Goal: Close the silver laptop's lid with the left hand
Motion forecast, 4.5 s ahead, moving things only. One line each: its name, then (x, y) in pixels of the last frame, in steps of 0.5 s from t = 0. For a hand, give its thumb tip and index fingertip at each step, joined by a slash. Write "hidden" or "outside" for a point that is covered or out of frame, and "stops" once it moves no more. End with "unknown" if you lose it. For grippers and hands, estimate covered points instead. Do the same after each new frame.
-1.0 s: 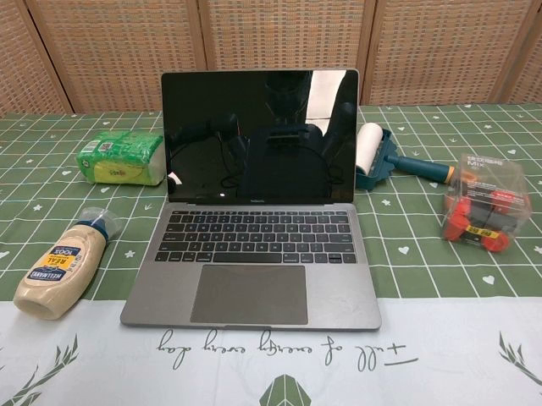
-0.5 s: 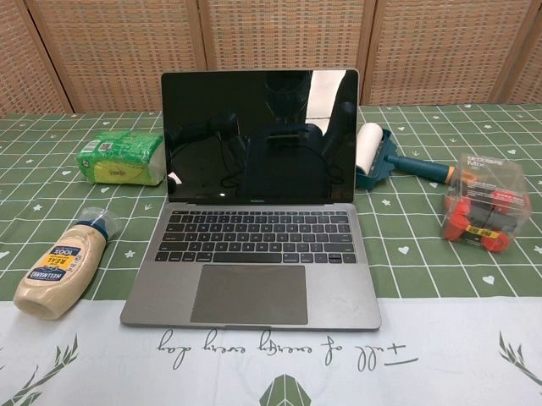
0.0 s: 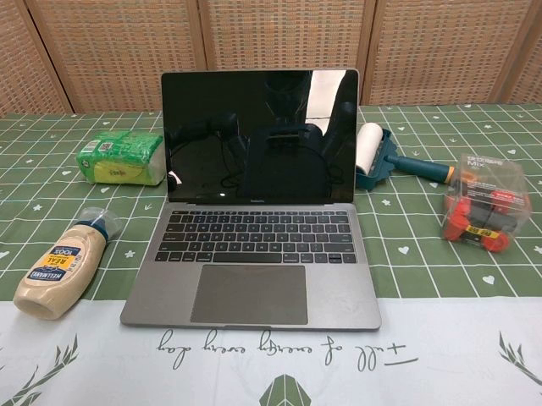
silver laptop: (257, 204) (257, 204) (257, 204) (257, 204) (257, 204) (257, 202) (259, 206) (262, 226) (261, 252) (260, 269)
left robot hand: outside (14, 68)/(78, 36) (168, 29)/(218, 25) (217, 43)/(256, 48) (233, 52)/(262, 69) (237, 50)/(257, 74) (249, 49)/(265, 81) (255, 75)/(270, 116) (241, 137)/(257, 182) (231, 211)/(245, 255)

